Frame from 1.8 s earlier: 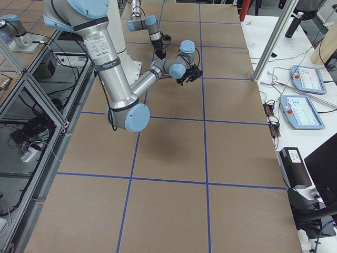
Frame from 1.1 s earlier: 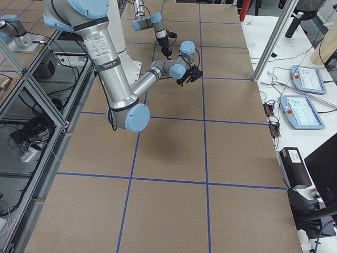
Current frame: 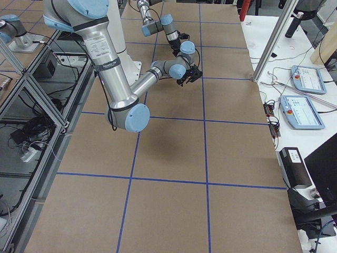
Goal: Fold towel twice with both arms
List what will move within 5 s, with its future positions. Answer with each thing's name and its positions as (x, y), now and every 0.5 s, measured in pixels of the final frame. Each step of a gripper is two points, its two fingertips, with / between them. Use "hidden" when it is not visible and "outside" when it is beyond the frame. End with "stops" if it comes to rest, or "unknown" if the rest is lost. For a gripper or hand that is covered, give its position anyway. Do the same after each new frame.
robot's left gripper: (183, 64)/(183, 64) (193, 65)/(193, 65) (198, 65)/(198, 65) (200, 66)/(200, 66) (201, 67)/(201, 67) (201, 66)/(205, 67) (196, 66)/(204, 67) (192, 68)/(200, 69) (193, 65)/(200, 66) (192, 53)/(199, 54) (192, 48)/(199, 49)
robot's right gripper: (192, 79)/(182, 85) (192, 78)/(182, 85) (192, 78)/(182, 85) (192, 79)/(182, 85) (192, 79)/(182, 86) (191, 79)/(181, 86) (191, 79)/(181, 85) (192, 78)/(182, 85) (191, 77)/(181, 84) (189, 71)/(181, 78) (185, 70)/(182, 78)

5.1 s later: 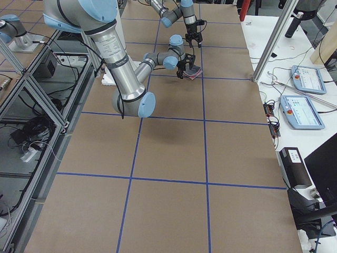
robot's right gripper: (185, 70)/(182, 78) (186, 68)/(185, 75) (190, 70)/(189, 75) (192, 71)/(192, 76) (192, 73)/(192, 77) (192, 75)/(192, 75) (192, 74)/(192, 74) (192, 72)/(192, 72) (196, 71)/(196, 71) (196, 73)/(196, 73) (196, 75)/(196, 75)

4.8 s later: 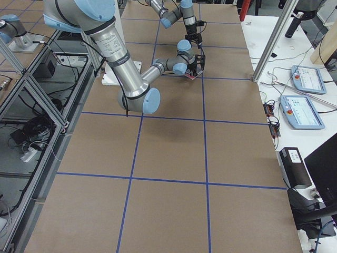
robot's left gripper: (191, 49)/(199, 49) (192, 50)/(200, 50) (195, 54)/(203, 53) (196, 57)/(203, 56) (194, 62)/(202, 61) (194, 64)/(201, 64) (193, 65)/(201, 64) (193, 65)/(200, 65) (193, 64)/(201, 63) (193, 64)/(200, 63) (189, 68)/(197, 67)
robot's right gripper: (196, 75)/(196, 75) (196, 76)/(196, 76) (195, 76)/(195, 76) (195, 76)/(195, 76) (195, 76)/(195, 76) (195, 76)/(195, 76) (195, 76)/(195, 76) (195, 75)/(195, 77) (195, 72)/(194, 81) (197, 75)/(195, 86) (197, 81)/(196, 92)

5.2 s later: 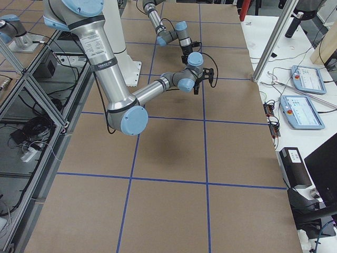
robot's left gripper: (188, 69)/(196, 68) (188, 69)/(196, 68) (187, 70)/(194, 70) (186, 69)/(194, 69) (188, 50)/(195, 50) (189, 27)/(191, 31) (187, 13)/(185, 19) (184, 1)/(182, 6) outside/(182, 0) stops
robot's right gripper: (197, 81)/(197, 93) (198, 81)/(197, 93) (198, 82)/(197, 94) (198, 81)/(197, 93) (202, 88)/(200, 100) (203, 107)/(203, 120) (198, 133)/(200, 148) (192, 148)/(196, 164) (188, 152)/(191, 169) (188, 154)/(190, 171) (188, 155)/(189, 172)

